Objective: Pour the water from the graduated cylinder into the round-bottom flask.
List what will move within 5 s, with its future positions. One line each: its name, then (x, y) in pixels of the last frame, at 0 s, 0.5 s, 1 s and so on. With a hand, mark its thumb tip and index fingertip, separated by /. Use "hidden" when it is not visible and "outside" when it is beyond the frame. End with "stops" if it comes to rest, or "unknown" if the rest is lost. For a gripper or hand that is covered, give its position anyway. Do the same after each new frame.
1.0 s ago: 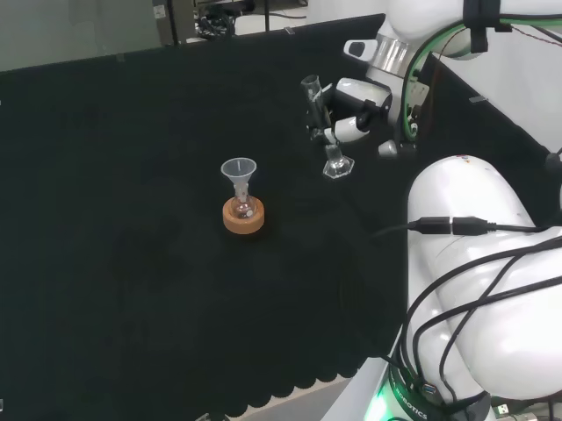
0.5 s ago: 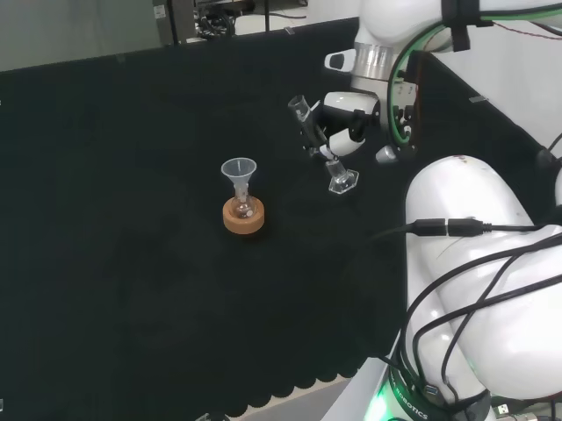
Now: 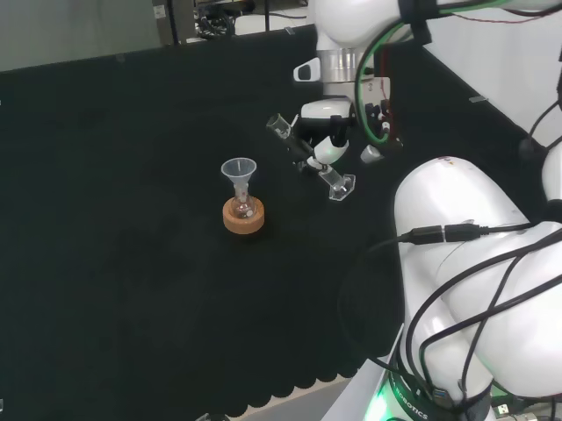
clear glass graduated cylinder: (310, 157) (307, 161) (304, 163) (305, 160) (309, 160) (305, 160) (303, 160) (301, 158) (299, 157) stops
white and black robot hand: (299, 167)/(294, 140) (298, 172)/(290, 148) (298, 177)/(286, 153) (300, 175)/(287, 152) (304, 174)/(289, 151) (299, 174)/(284, 153) (298, 175)/(282, 153) (296, 173)/(280, 153) stops

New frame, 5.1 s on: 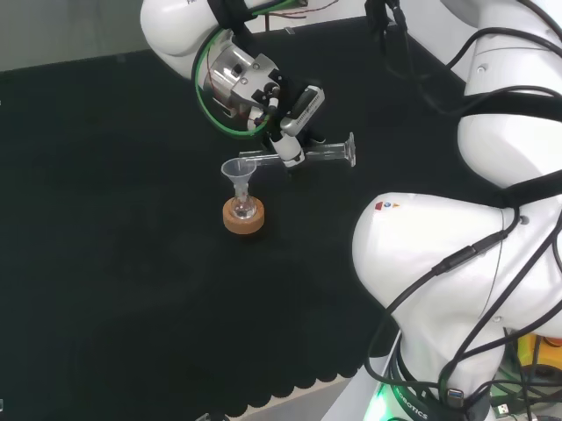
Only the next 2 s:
clear glass graduated cylinder: (298, 154) (298, 153) (298, 153) (299, 146) (305, 142)
white and black robot hand: (292, 170)/(278, 152) (292, 170)/(278, 151) (292, 169)/(278, 150) (296, 163)/(279, 142) (299, 158)/(285, 135)

